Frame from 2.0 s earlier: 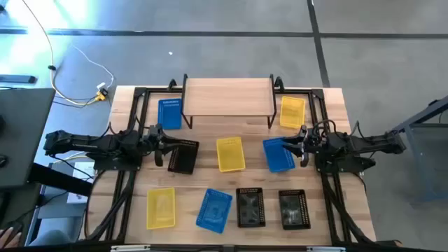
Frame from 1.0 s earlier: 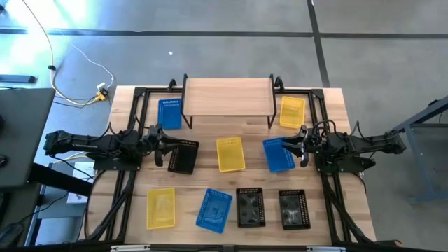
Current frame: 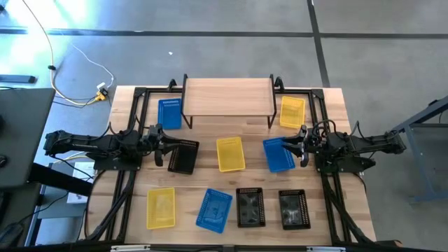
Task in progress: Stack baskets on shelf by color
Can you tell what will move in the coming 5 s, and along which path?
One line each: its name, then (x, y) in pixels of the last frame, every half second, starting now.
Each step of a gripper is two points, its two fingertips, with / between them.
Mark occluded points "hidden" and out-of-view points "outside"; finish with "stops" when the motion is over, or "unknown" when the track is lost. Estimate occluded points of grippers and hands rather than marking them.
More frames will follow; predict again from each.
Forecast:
blue plastic basket: (279, 155) (279, 155) (279, 155) (279, 155) (279, 155) (279, 155) (279, 155) (279, 155) (277, 154) (268, 141) (265, 103)
robot's right gripper: (281, 145)/(281, 140) (281, 145)/(281, 140) (281, 145)/(281, 140) (283, 139)/(283, 135) (292, 129)/(293, 126) (290, 146)/(293, 144) (288, 152)/(293, 150) (289, 156)/(294, 154) (289, 156)/(289, 156) (275, 143)/(275, 143) (272, 103)/(272, 103)

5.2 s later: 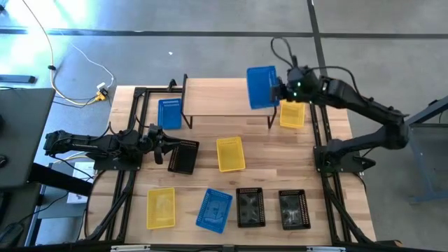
blue plastic basket: (263, 87) (253, 94) (257, 95) stops
robot's left gripper: (181, 142)/(181, 144) (181, 142)/(181, 144) (181, 142)/(181, 145) (181, 142)/(181, 145) (181, 142)/(181, 145) (178, 143)/(178, 147) (182, 156)/(181, 160) (182, 167)/(181, 171) stops
robot's right gripper: (272, 90)/(272, 90) (263, 98)/(263, 98) (267, 98)/(267, 98) (267, 97)/(269, 97) (271, 91)/(274, 91) (274, 91)/(277, 91) (272, 97)/(275, 96) (269, 102)/(272, 100) stops

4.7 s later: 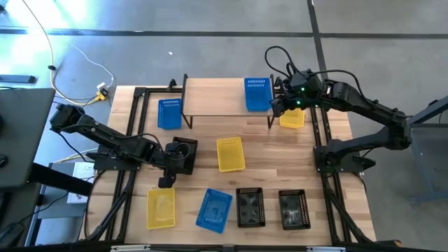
black plastic basket: (183, 156) (183, 153) (183, 151) (183, 150) (195, 149) (196, 107) (197, 93) stops
robot's left gripper: (182, 169)/(181, 173) (183, 166)/(183, 170) (181, 165)/(181, 169) (183, 166)/(183, 167) (193, 163)/(193, 163) (200, 123)/(200, 123) (197, 109)/(197, 109) (199, 113)/(199, 113) (197, 110)/(197, 111) (197, 104)/(198, 109) (193, 109)/(194, 115)
robot's right gripper: (269, 102)/(272, 100) (269, 102)/(272, 100) (270, 103)/(273, 101) (270, 103)/(273, 101) (271, 103)/(274, 102) (271, 103)/(274, 102) (271, 103)/(274, 102) (272, 104)/(275, 102) (271, 104)/(275, 103) (271, 106)/(274, 104) (264, 119)/(266, 116)

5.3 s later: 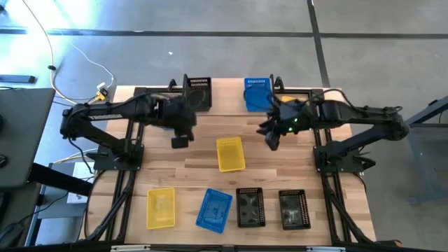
yellow plastic basket: (230, 154) (230, 154) (230, 154) (230, 154) (230, 154) (230, 154) (230, 154) (230, 150) (229, 145) (227, 130) (224, 99)
robot's left gripper: (191, 122)/(191, 128) (188, 140)/(188, 146) (187, 141)/(187, 147) (187, 140)/(188, 146) (183, 142)/(184, 148) stops
robot's right gripper: (256, 132)/(258, 127) (261, 148)/(264, 140) (287, 131)/(291, 124) (264, 147)/(266, 139) (245, 165)/(246, 156) (238, 174)/(237, 166) (237, 175)/(236, 169) (238, 172)/(238, 171) (237, 167)/(237, 167) (235, 147)/(235, 147) (231, 113)/(231, 113)

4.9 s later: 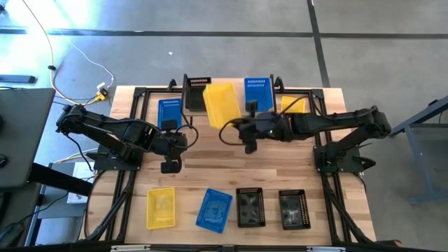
yellow plastic basket: (222, 105) (231, 74) (229, 90) (230, 91) (230, 94) stops
robot's left gripper: (183, 145)/(183, 151) (183, 145)/(183, 151) (183, 145)/(183, 151) (183, 145)/(183, 151) (183, 145)/(183, 151) (183, 145)/(183, 151) (183, 145)/(183, 151) (183, 145)/(183, 151) (188, 161)/(188, 167) (188, 178)/(187, 184) (196, 187)/(196, 193)
robot's right gripper: (231, 122)/(231, 122) (235, 96)/(235, 96) (234, 109)/(234, 109) (234, 109)/(234, 109) (234, 111)/(234, 111) (234, 110)/(234, 109) (232, 109)/(232, 105) (232, 112)/(232, 108) (238, 130)/(239, 126) (240, 158)/(240, 154) (240, 168)/(241, 164)

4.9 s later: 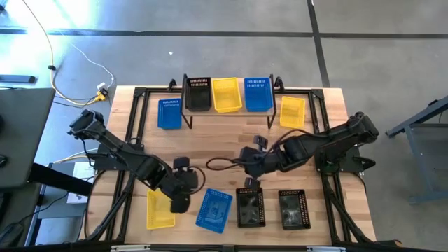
blue plastic basket: (214, 211) (214, 211) (214, 211) (214, 211) (215, 204) (217, 194) (219, 183) (223, 166) (222, 159) (222, 148) (222, 142)
robot's left gripper: (194, 185)/(194, 192) (200, 193)/(202, 198) (200, 198)/(203, 203) (201, 198)/(204, 203) (201, 200)/(204, 204) (204, 199)/(204, 199) (213, 176)/(213, 176) (216, 151)/(216, 151) (215, 144)/(215, 144) (214, 136)/(214, 136) (212, 131)/(213, 131)
robot's right gripper: (241, 166)/(242, 163) (241, 170)/(242, 166) (242, 169)/(243, 166) (242, 168)/(243, 164) (242, 168)/(243, 164) (244, 174)/(245, 170) (245, 183)/(245, 179) (245, 183)/(244, 179) (242, 169)/(242, 165) (241, 157)/(242, 153) (248, 158)/(249, 154)

